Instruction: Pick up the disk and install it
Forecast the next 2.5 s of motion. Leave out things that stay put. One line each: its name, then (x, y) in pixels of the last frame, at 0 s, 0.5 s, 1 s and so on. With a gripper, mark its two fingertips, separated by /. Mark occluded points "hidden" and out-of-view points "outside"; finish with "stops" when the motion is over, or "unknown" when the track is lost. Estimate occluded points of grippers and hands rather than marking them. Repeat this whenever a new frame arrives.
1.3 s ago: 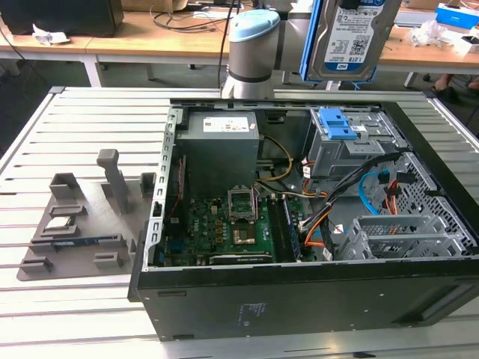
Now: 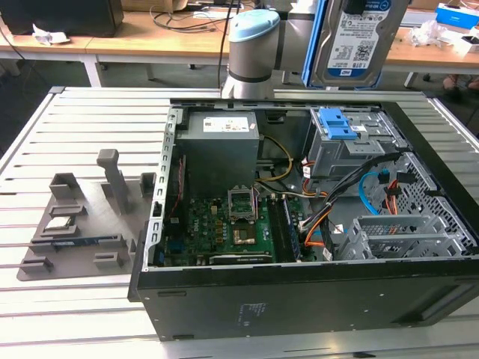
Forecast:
hard drive in blue caddy: (355, 34) (360, 37) (363, 41) (367, 43) (371, 47) (375, 50)
robot gripper: (353, 12)/(351, 7) (358, 16)/(355, 10) (361, 19)/(359, 14) (364, 22)/(362, 17) (367, 27)/(365, 21) (371, 31)/(369, 25)

